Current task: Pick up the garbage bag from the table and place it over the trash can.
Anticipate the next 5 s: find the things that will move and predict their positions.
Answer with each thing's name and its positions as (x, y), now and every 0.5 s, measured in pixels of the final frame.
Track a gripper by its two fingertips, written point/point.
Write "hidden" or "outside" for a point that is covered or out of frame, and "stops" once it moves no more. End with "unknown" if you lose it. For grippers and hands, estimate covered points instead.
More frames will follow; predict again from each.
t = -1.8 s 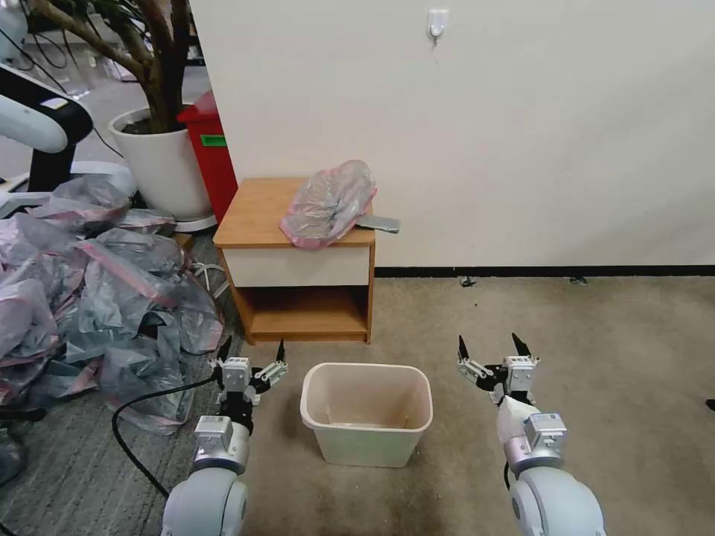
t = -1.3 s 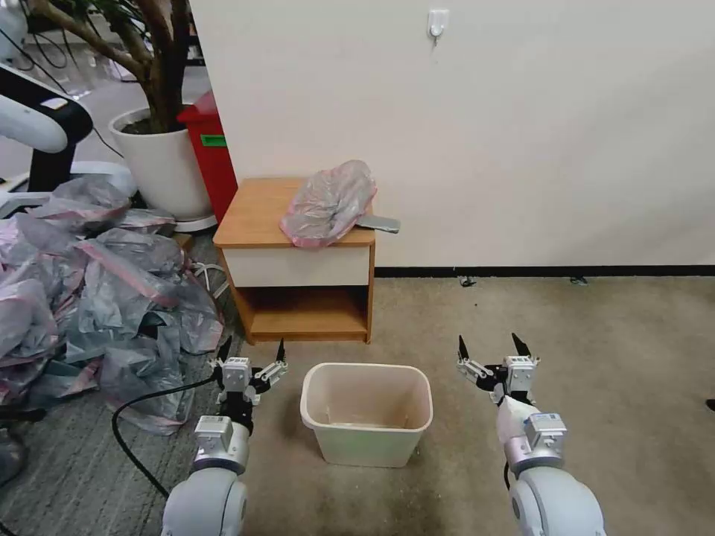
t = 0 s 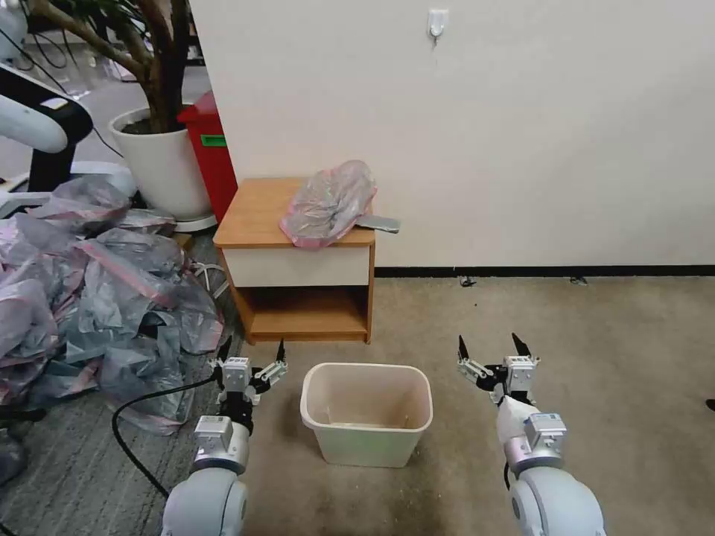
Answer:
gray garbage bag with pink rim: (331, 205) (331, 205) (331, 205) (331, 205) (331, 205) (331, 205) (331, 205) (331, 205) (330, 205) (328, 212) (321, 249)
robot's left gripper: (232, 339)/(283, 341) (203, 334)/(261, 333) (190, 331)/(252, 329) (173, 338)/(234, 330) (159, 352)/(220, 340) (144, 363)/(205, 346) (133, 368)/(196, 350) (127, 370)/(190, 351) (120, 373)/(184, 353) stops
robot's right gripper: (513, 336)/(462, 338) (552, 335)/(493, 330) (569, 320)/(508, 308) (504, 301)/(466, 279) (418, 273)/(409, 235) (395, 252)/(385, 216) (398, 239)/(389, 204) (395, 243)/(385, 209) (393, 235)/(387, 216) (390, 225)/(390, 225) (385, 223)/(385, 223)

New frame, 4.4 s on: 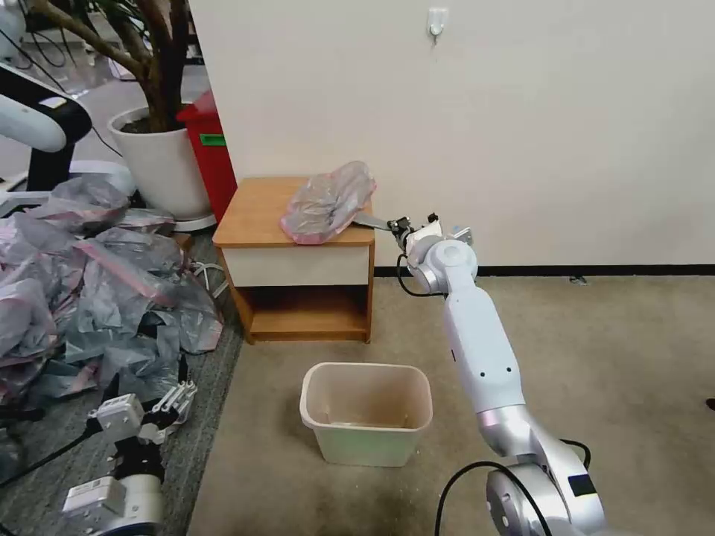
gray garbage bag with pink rim: (330, 204) (323, 242) (316, 279) (297, 361) (292, 401) (303, 391) (309, 391) (323, 390) stops
robot's left gripper: (119, 376)/(183, 357) (121, 378)/(185, 359) (128, 372)/(191, 353) (131, 369)/(194, 350) (131, 369)/(194, 351) (139, 366)/(200, 349) (140, 361)/(202, 346) (150, 361)/(211, 348) (202, 352)/(258, 350) (263, 378)/(309, 380) (271, 383)/(312, 384)
robot's right gripper: (391, 227)/(390, 223) (387, 224)/(387, 223) (394, 246)/(393, 246) (346, 367)/(346, 367) (367, 372)/(367, 372) (373, 387)/(373, 387) (396, 386)/(376, 378) (428, 375)/(387, 363) (457, 355)/(414, 343) (468, 355)/(425, 340) (472, 360)/(429, 344)

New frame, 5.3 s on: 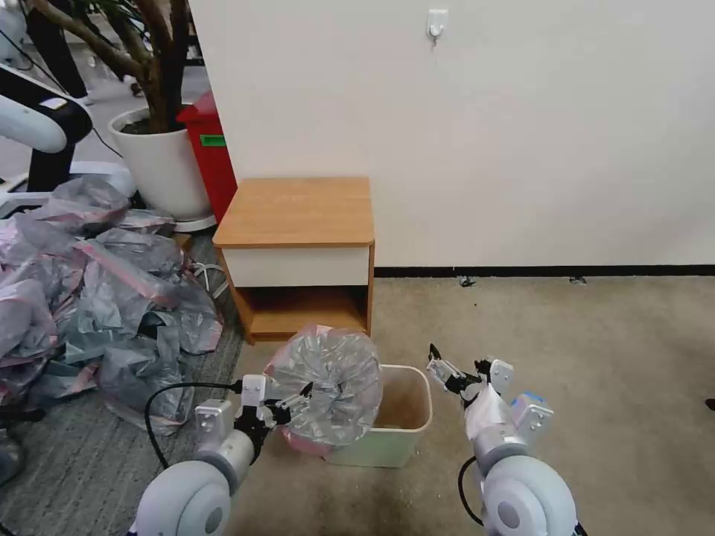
gray garbage bag with pink rim: (323, 390) (325, 389) (326, 389) (330, 387) (334, 385) (334, 385) (333, 384) (327, 381) (317, 374) stops
cream plastic trash can: (366, 413) (366, 413) (366, 413) (366, 413) (366, 413) (366, 413) (365, 413) (359, 409) (350, 403) (349, 399) (356, 399)
robot's left gripper: (271, 384)/(312, 385) (280, 389)/(319, 391) (280, 389)/(317, 390) (288, 387)/(319, 390) (296, 393)/(326, 394) (301, 399)/(323, 398) (309, 400)/(316, 400) (301, 399)/(303, 399) (283, 382)/(285, 382) (295, 377)/(296, 377) (300, 378)/(302, 379)
robot's right gripper: (476, 363)/(433, 346) (483, 366)/(440, 348) (486, 367)/(444, 349) (489, 366)/(447, 348) (499, 367)/(457, 348) (498, 370)/(457, 350) (501, 370)/(459, 350) (502, 368)/(460, 347) (487, 350)/(445, 333) (378, 386)/(340, 384) (367, 378)/(329, 376)

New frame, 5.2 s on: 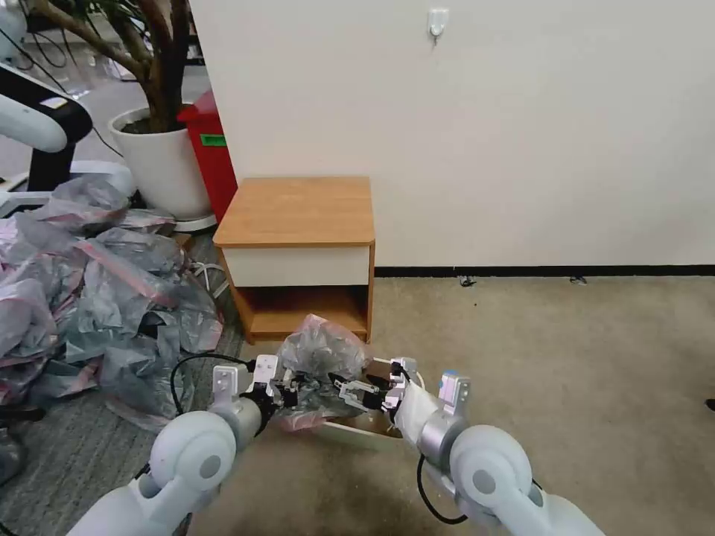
gray garbage bag with pink rim: (321, 371) (321, 374) (321, 374) (321, 373) (332, 372) (351, 370) (360, 373) (362, 374) (368, 373) (366, 373) (364, 363)
cream plastic trash can: (357, 400) (357, 402) (357, 402) (358, 404) (360, 405) (362, 405) (361, 398) (360, 390) (371, 385) (371, 385) (365, 373)
robot's left gripper: (300, 378)/(302, 378) (301, 381)/(303, 381) (302, 381)/(304, 381) (303, 382)/(304, 382) (302, 386)/(304, 386) (303, 385)/(304, 385) (304, 379)/(305, 379) (305, 373)/(306, 373) (316, 367)/(317, 367) (317, 364)/(319, 364) (312, 360)/(313, 359)
robot's right gripper: (368, 377)/(331, 375) (365, 373)/(336, 370) (354, 371)/(346, 371) (346, 369)/(346, 369) (373, 340)/(373, 340) (408, 329)/(408, 329) (431, 354)/(431, 354) (435, 369)/(435, 369) (443, 374)/(443, 374) (437, 386)/(435, 386) (468, 358)/(443, 356)

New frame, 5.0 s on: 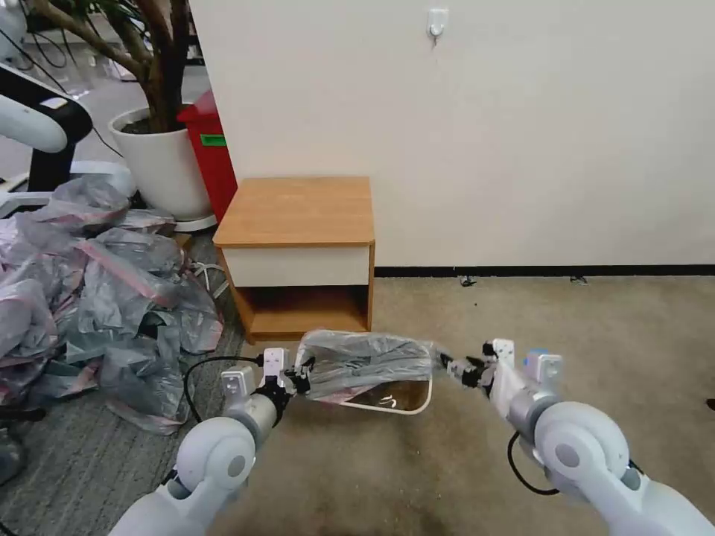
gray garbage bag with pink rim: (364, 363) (360, 352) (358, 344) (363, 346) (365, 347) (367, 349) (370, 351) (369, 351) (366, 345) (359, 335) (347, 328)
cream plastic trash can: (365, 373) (359, 360) (356, 350) (361, 353) (363, 354) (365, 355) (367, 357) (366, 357) (363, 353) (356, 343) (342, 333)
robot's left gripper: (312, 360)/(313, 359) (305, 349)/(306, 349) (304, 344)/(305, 344) (307, 345)/(308, 345) (308, 347)/(309, 347) (314, 351)/(315, 350) (314, 352)/(316, 352) (315, 353)/(316, 353) (313, 354)/(314, 354) (307, 343)/(308, 343) (290, 337)/(291, 336)
robot's right gripper: (468, 358)/(443, 356) (490, 339)/(447, 330) (410, 379)/(373, 361) (392, 377)/(355, 363) (397, 369)/(357, 362) (390, 372)/(348, 373) (388, 365)/(349, 369) (375, 364)/(356, 365) (363, 359)/(363, 359) (378, 355)/(378, 355) (402, 348)/(401, 348)

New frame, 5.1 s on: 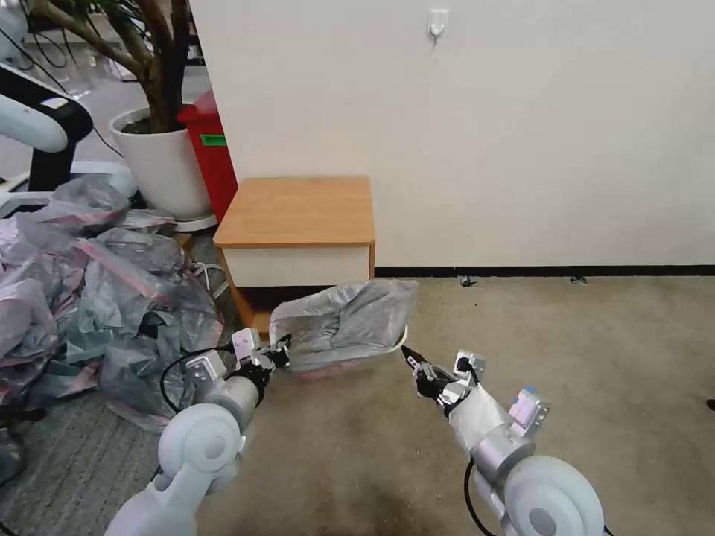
gray garbage bag with pink rim: (344, 326) (339, 326) (342, 329) (343, 331) (344, 329) (342, 331) (341, 341) (342, 345) (345, 348) (347, 351) (347, 353)
cream plastic trash can: (340, 331) (334, 330) (336, 332) (337, 334) (339, 333) (338, 335) (336, 344) (335, 347) (340, 351) (344, 356) (344, 357)
robot's left gripper: (289, 337)/(290, 337) (283, 338)/(284, 338) (287, 341)/(288, 340) (287, 341)/(288, 340) (290, 344)/(292, 344) (290, 348)/(291, 348) (285, 353)/(287, 352) (283, 354)/(285, 354) (287, 355)/(288, 355) (292, 359)/(293, 359) (292, 360)/(293, 359)
robot's right gripper: (404, 348)/(404, 348) (402, 340)/(394, 339) (401, 348)/(374, 344) (412, 349)/(375, 342) (402, 349)/(370, 344) (399, 349)/(372, 344) (401, 357)/(374, 353) (406, 357)/(380, 353) (398, 358)/(372, 355) (390, 355)/(366, 352) (386, 361)/(367, 359)

